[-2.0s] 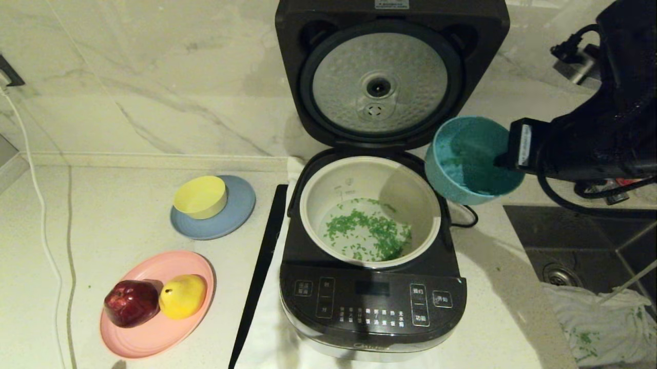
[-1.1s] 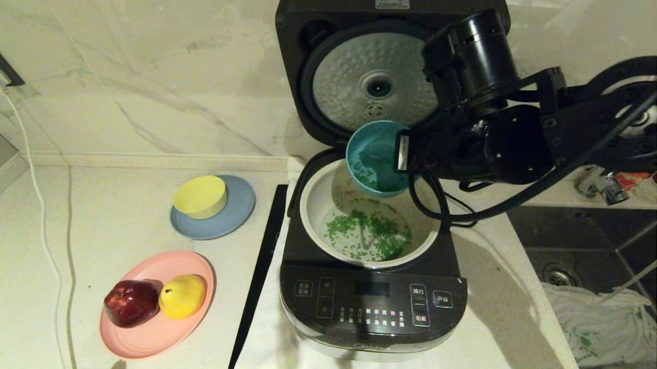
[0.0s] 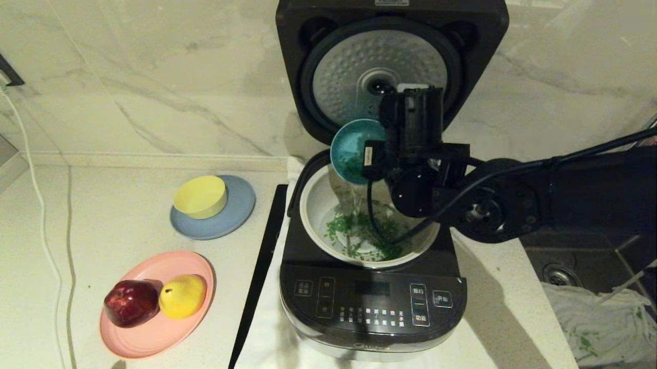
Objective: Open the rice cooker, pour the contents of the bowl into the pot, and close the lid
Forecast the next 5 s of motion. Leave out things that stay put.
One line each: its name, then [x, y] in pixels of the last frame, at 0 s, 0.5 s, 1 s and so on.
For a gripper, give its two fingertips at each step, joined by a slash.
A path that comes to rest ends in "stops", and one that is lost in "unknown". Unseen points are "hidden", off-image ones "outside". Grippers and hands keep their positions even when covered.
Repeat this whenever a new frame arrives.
teal bowl: [362, 152] [362, 134] [358, 134] [353, 145] [353, 144] [355, 138] [355, 149] [356, 151] [357, 149] [359, 142] [358, 132]
robot's right gripper: [389, 146]/[390, 146] [390, 122]/[392, 122] [388, 126]/[389, 126] [380, 142]/[381, 142] [381, 133]/[383, 133] [385, 122]/[387, 122] [384, 128]/[385, 128] [383, 133]/[385, 133] [385, 134]/[387, 134] [389, 125]/[391, 125] [388, 115]/[390, 115]

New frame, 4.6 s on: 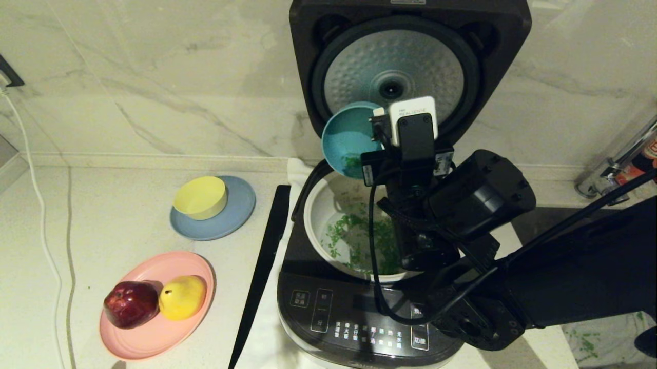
teal bowl: [359, 140] [358, 130] [362, 126] [361, 148] [370, 129] [425, 104] [498, 109] [523, 192] [530, 250] [527, 303] [558, 301]
robot's right gripper: [389, 124]/[391, 123] [388, 113]/[390, 112] [390, 110]/[392, 109] [386, 135]/[388, 135] [398, 113]/[400, 112] [434, 76]/[437, 76] [540, 88]/[543, 87] [559, 164]/[561, 163] [548, 229]/[550, 229] [543, 298]/[544, 298] [550, 308]/[551, 308]

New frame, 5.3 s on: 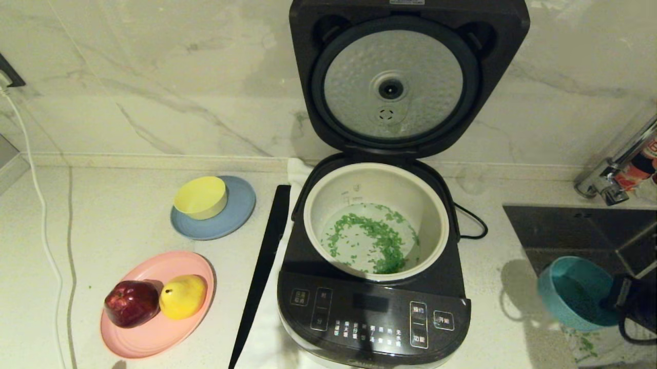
teal bowl: [579, 293] [652, 292] hidden hidden hidden hidden [656, 275] [653, 274] [589, 248] [536, 214] [483, 180]
robot's right gripper: [598, 303]/[600, 304] outside outside outside outside outside outside outside [610, 259]/[611, 260] [564, 213]/[566, 214] [498, 177]/[500, 178]

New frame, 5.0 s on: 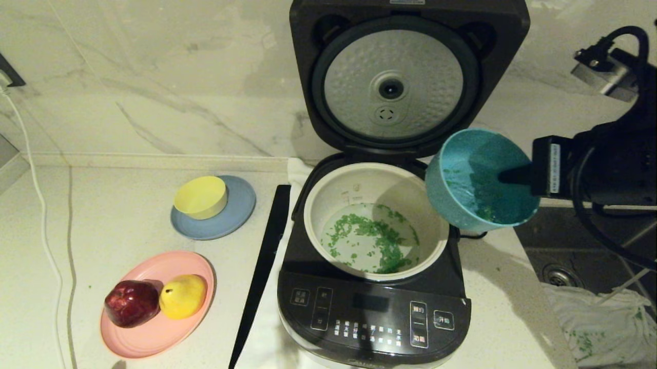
teal bowl: [483, 180] [443, 168] [403, 156] [381, 152] [374, 147] [366, 147] [359, 158] [361, 159] [362, 163] [360, 160] [364, 149]
robot's right gripper: [498, 177]/[500, 178] [437, 160]/[439, 160] [414, 151]/[416, 151] [407, 141]/[409, 141] [401, 126]/[402, 126] [396, 128]/[398, 127] [387, 142]/[389, 142] [390, 141]/[392, 141] [391, 145]/[393, 145] [390, 141]/[392, 141] [395, 130]/[397, 130]

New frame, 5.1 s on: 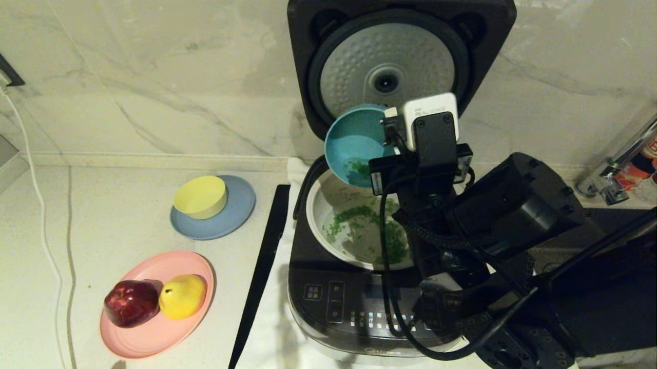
teal bowl: [365, 146] [368, 143] [364, 160] [365, 157] [366, 149] [369, 137] [378, 155] [444, 210] [530, 265] [554, 309] [525, 322]
robot's right gripper: [397, 127]/[399, 126] [399, 128]/[402, 128] [398, 132]/[400, 132] [395, 134]/[397, 134] [396, 132]/[398, 132] [402, 118]/[404, 118] [406, 131]/[408, 130] [448, 180]/[450, 179] [554, 246]/[556, 246] [578, 316]/[580, 316] [537, 319]/[538, 319]

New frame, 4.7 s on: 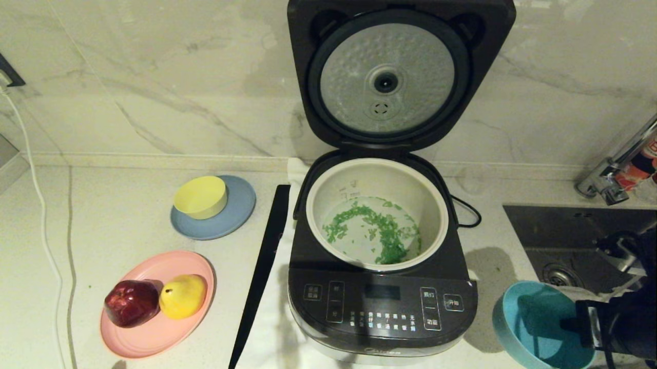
teal bowl: [543, 327] [515, 317] [510, 311] stops
robot's right gripper: [557, 321]/[559, 321] [530, 314]/[532, 315] [526, 310]/[527, 311] [515, 296]/[547, 307] [591, 270]/[595, 272] [646, 259]/[647, 259] [653, 247]/[654, 247] [654, 228]/[655, 229] [643, 222]/[644, 223] [635, 214]/[636, 214] [633, 204]/[634, 205]

